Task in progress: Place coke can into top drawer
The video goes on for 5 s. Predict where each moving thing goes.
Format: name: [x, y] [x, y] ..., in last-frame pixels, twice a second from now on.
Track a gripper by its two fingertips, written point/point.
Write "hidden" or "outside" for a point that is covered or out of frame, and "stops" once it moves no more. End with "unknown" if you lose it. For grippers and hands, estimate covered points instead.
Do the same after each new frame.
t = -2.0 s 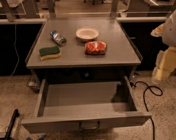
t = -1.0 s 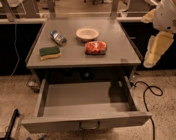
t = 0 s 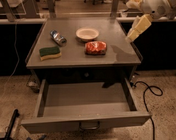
robot gripper with yellow fingers: [128, 40]/[127, 4] [119, 42]/[118, 10] [110, 45]/[111, 16] [105, 48]/[107, 23] [103, 51]/[105, 27] [100, 53]/[103, 30] [98, 56]/[102, 33] [98, 58]/[102, 36] [97, 57]/[101, 38] [97, 56]/[100, 41] [96, 54]/[99, 44]

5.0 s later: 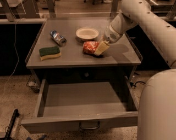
red coke can: [93, 48] [94, 47] [94, 46] [96, 44] [101, 40] [108, 42] [113, 49] [116, 58] [118, 65] [119, 67] [118, 66]
robot gripper with yellow fingers: [96, 54]/[99, 44] [96, 53]/[99, 43] [96, 52]/[99, 42] [98, 51]/[101, 40] [104, 46]/[107, 35] [111, 50]/[114, 36] [116, 58]/[119, 42] [119, 68]/[123, 52] [120, 75]/[124, 59] [120, 76]/[124, 62] [119, 75]/[123, 62]

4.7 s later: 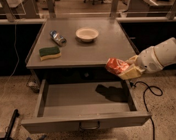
red coke can: [119, 68] [117, 66] [113, 72] [109, 82] [106, 91] [102, 94] [98, 96] [95, 97] [95, 97] [94, 98] [93, 102]
robot gripper with yellow fingers: [120, 77]/[124, 63] [119, 74]/[123, 61] [115, 80]/[119, 68] [110, 90]/[114, 78] [108, 100]/[112, 88] [103, 101]/[108, 90] [99, 103]/[104, 92] [96, 104]/[101, 94] [95, 104]/[100, 94] [95, 106]/[102, 92] [94, 112]/[106, 89]

